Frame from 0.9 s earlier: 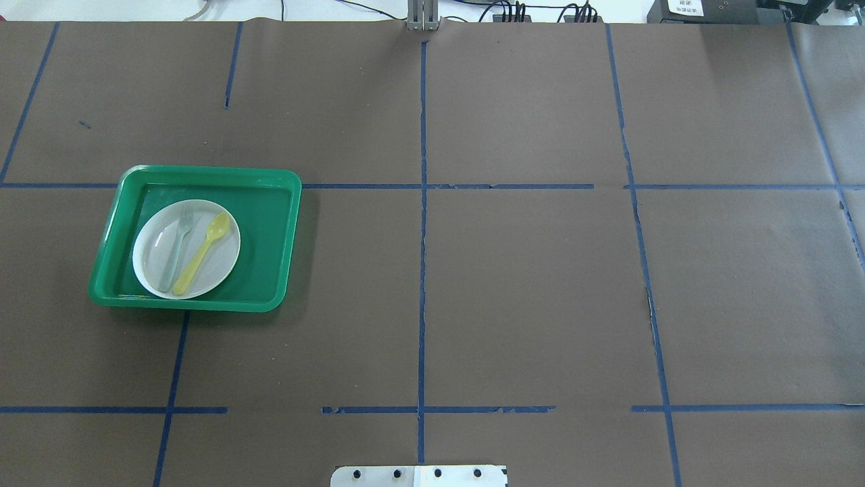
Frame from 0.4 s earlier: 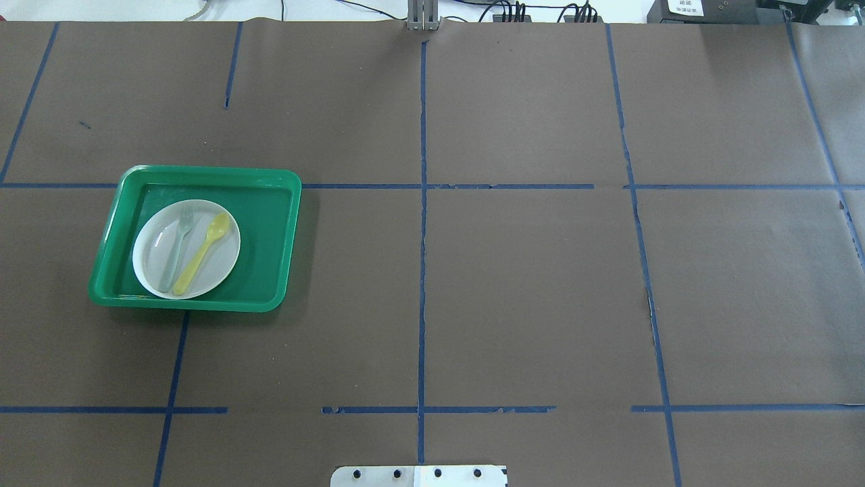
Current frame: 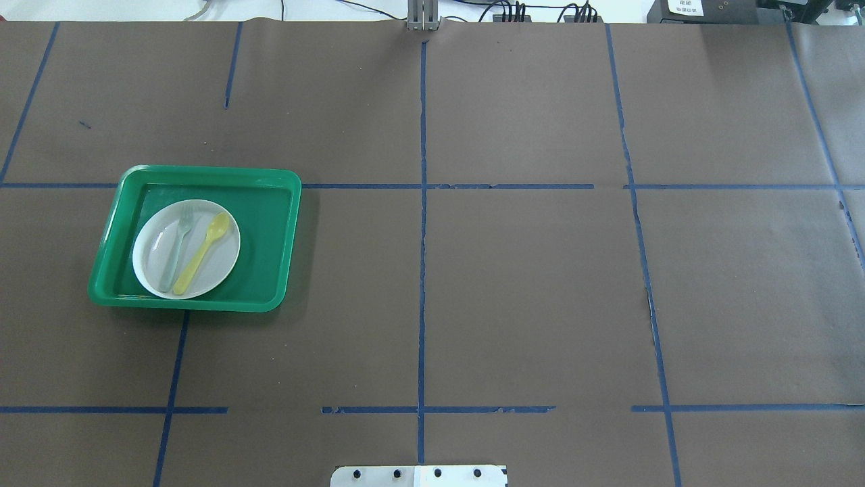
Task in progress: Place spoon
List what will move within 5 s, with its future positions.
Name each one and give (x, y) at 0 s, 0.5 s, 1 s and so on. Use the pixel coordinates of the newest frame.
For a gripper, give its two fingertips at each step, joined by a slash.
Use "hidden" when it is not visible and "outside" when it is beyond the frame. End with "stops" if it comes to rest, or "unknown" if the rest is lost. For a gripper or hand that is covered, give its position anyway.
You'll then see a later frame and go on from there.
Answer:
yellow plastic spoon: (203, 252) (203, 252) (203, 252) (203, 252) (203, 252) (203, 252) (203, 252) (203, 252) (201, 255) (215, 253) (239, 245)
robot's left gripper: outside (42, 167)/(87, 177) (144, 195)/(185, 208) (171, 215)/(208, 228) (179, 227)/(212, 240) (183, 235)/(215, 247) (185, 240)/(215, 250) (190, 243)/(212, 252) (198, 248)/(205, 250) (212, 252)/(219, 253) (242, 240)/(250, 240)

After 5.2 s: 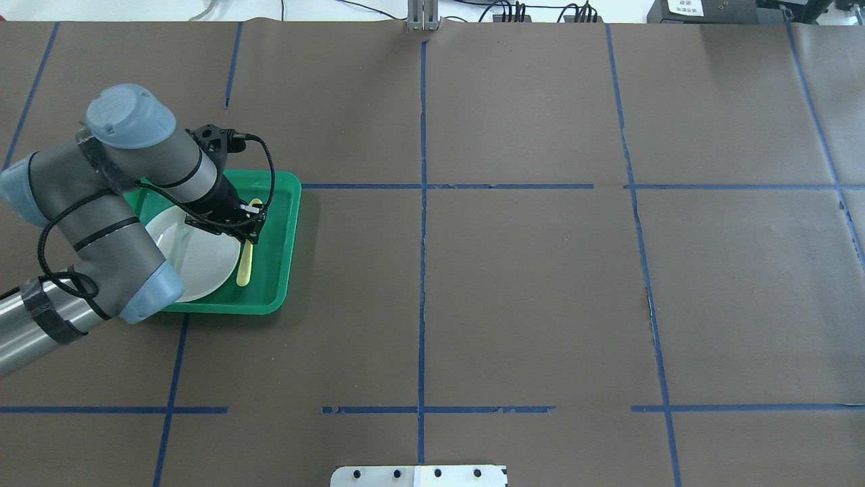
robot's left gripper: (247, 239)/(255, 239) (252, 240)/(260, 240) (248, 240)/(264, 240) (185, 174)/(226, 173) (17, 109)/(65, 117) outside outside outside outside outside outside

